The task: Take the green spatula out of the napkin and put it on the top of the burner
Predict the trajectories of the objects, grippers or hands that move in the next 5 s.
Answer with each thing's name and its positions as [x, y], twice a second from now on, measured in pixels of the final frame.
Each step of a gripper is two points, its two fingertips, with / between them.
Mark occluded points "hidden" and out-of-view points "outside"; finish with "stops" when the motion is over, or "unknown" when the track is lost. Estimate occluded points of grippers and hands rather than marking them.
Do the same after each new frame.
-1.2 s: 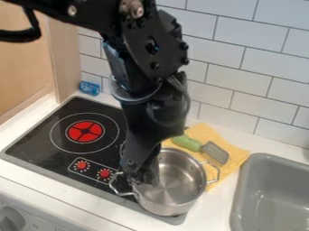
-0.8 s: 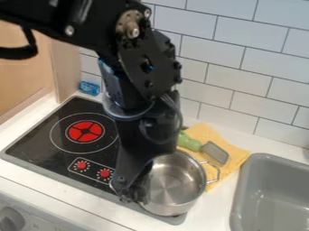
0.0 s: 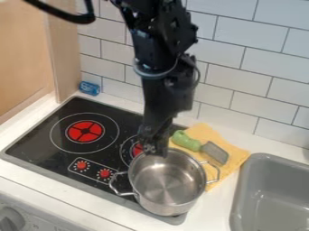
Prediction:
green-handled spatula: [201, 147] [201, 147] [201, 147] [201, 147] [202, 146] [201, 141] [198, 133] [195, 109] [164, 104] [133, 99] [102, 94]
black robot gripper: [151, 156]/[164, 154] [169, 134]/[180, 130] [177, 124]/[186, 122] [176, 132]/[185, 129] [175, 140]/[184, 136] [172, 140]/[182, 135] [168, 135]/[179, 128] [163, 108]/[174, 104] [134, 103]/[145, 100] [105, 99]/[116, 96] [77, 95]/[86, 93]

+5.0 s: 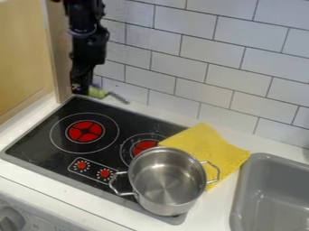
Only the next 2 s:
green-handled spatula: [102, 94] [93, 101] [84, 108] stops
black robot gripper: [77, 95]/[86, 93] [68, 103]/[77, 99] [58, 111]/[67, 106] [57, 105]/[67, 98] [55, 88]/[65, 87]

